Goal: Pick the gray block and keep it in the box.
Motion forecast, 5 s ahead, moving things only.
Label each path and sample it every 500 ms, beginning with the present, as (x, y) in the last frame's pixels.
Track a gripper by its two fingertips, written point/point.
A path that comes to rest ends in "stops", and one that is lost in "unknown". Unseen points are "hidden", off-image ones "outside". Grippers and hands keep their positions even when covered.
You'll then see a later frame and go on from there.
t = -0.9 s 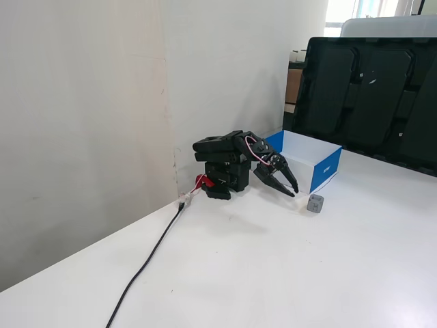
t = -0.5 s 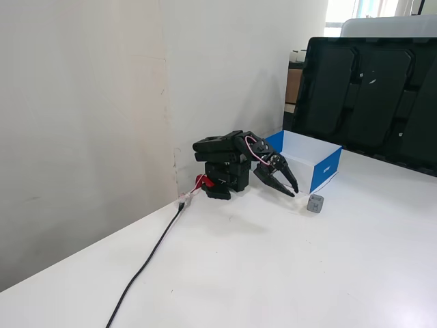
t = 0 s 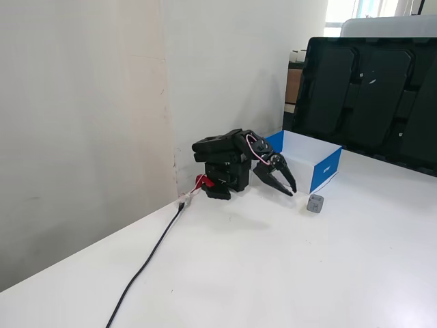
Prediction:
gray block: (315, 204) (315, 204) (315, 204) (313, 191) (310, 170) (308, 150) (295, 143) hidden hidden hidden hidden
black robot gripper: (292, 195)/(296, 192) (295, 187)/(307, 186) (300, 193)/(324, 192) (303, 188)/(328, 184) (303, 172)/(323, 166) (304, 157)/(317, 148) (291, 148)/(302, 141) (300, 141)/(306, 138) (297, 173)/(302, 171) (290, 199)/(295, 197) (284, 202)/(289, 200)

